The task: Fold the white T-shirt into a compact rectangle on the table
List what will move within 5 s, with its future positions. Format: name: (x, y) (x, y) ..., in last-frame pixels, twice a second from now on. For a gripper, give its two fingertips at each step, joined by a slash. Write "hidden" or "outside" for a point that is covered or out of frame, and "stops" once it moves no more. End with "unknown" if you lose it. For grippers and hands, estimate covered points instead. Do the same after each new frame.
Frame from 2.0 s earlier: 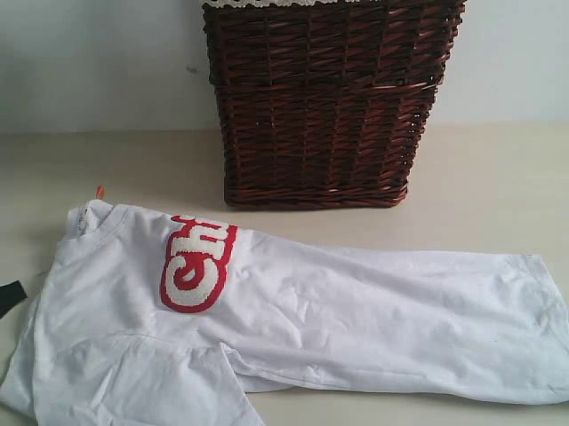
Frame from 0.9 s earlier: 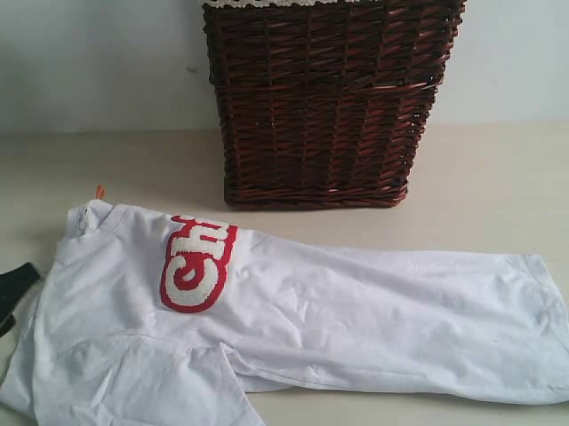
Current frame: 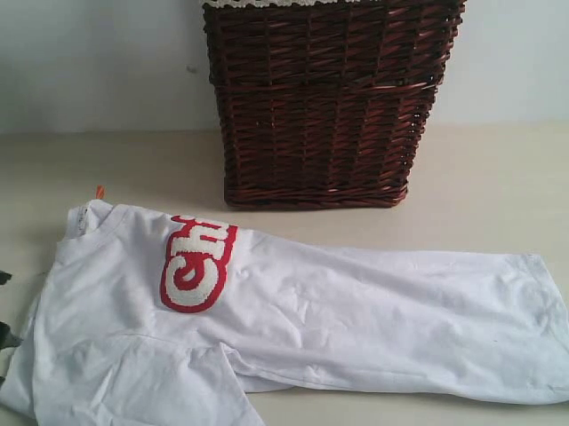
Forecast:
robot's left gripper: outside/(17, 335) outside/(4, 399) (6, 339)/(21, 301) outside/(3, 311) (26, 356)/(27, 356) outside outside outside outside outside outside

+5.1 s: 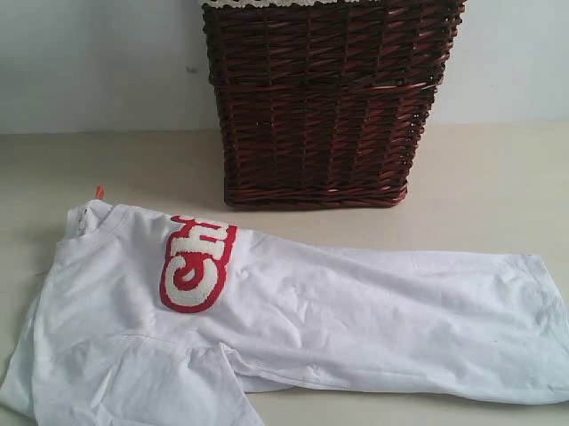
robot's left gripper: outside outside (6, 367)/(6, 368) (16, 368)/(16, 369) outside (12, 414)/outside (22, 405)/(22, 407) outside (28, 379)/(17, 423) (38, 384)/outside outside

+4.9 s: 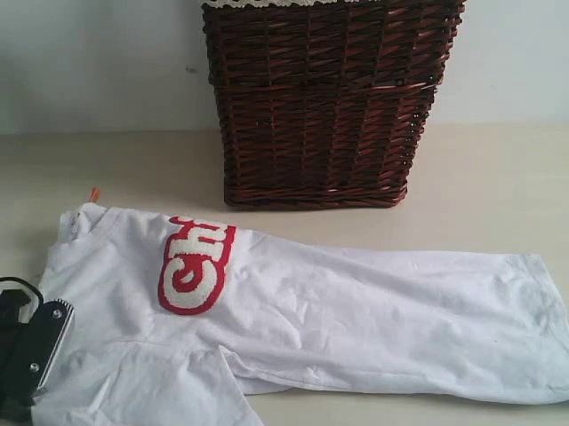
white T-shirt: (260, 324) (263, 330) (265, 329) (268, 326) (269, 323) (269, 322) (269, 322) (269, 322) (269, 322) (270, 321) (274, 318)
robot's left gripper: (32, 406)/(31, 409) (46, 395)/(44, 397) (97, 350)/(97, 353) (87, 377)/(86, 379) (91, 351)/(91, 353) (69, 303)/(74, 345) outside outside outside outside (117, 366)/(115, 370)

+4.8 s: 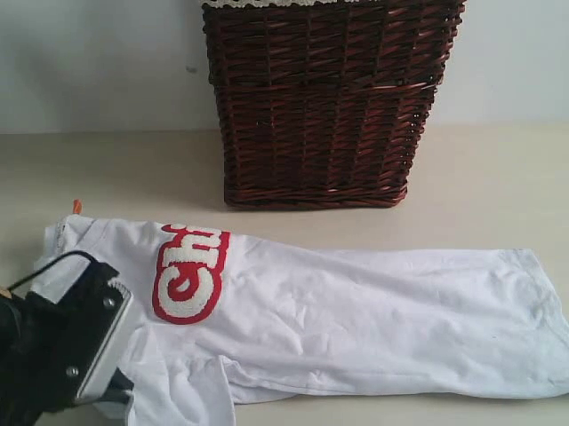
white T-shirt: (271, 320) (278, 314) stops
robot's left gripper: (128, 394)/(126, 399) (121, 302)/(120, 306) (140, 258)/(140, 261) (169, 221)/(169, 224) (150, 188)/(162, 229) (146, 223)/(152, 244) (83, 402)/outside (112, 327)/(111, 362) (95, 209)/(106, 238) (128, 262)/(137, 308) (118, 295)/(125, 338)

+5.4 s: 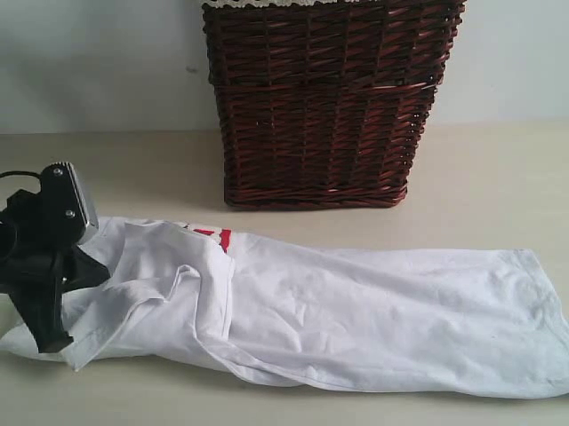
robot's left gripper: (108, 277)/(108, 278) (76, 368)/(66, 424) (61, 345)/(58, 395) (83, 306)/(83, 354) (71, 241)/(89, 277) (101, 329)/(94, 383) (102, 341)/(96, 390) (120, 310)/(120, 311) (127, 204)/(127, 205) (95, 362)/(94, 363) (127, 337)/(127, 338)

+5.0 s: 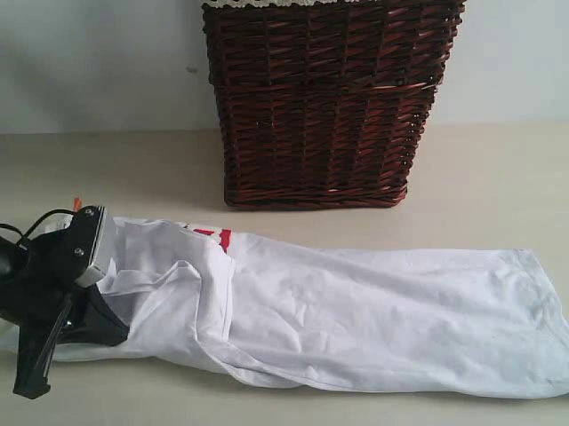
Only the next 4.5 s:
robot's left gripper: (127, 337)/(127, 338) (132, 313)/(132, 314) (161, 245)/(161, 246) (88, 155)/(89, 156) (7, 264)/(31, 268) (63, 306)/(96, 307) (5, 226)/(46, 234) (44, 245)/(77, 253) (86, 271)/(102, 274) (86, 274)/(90, 275)

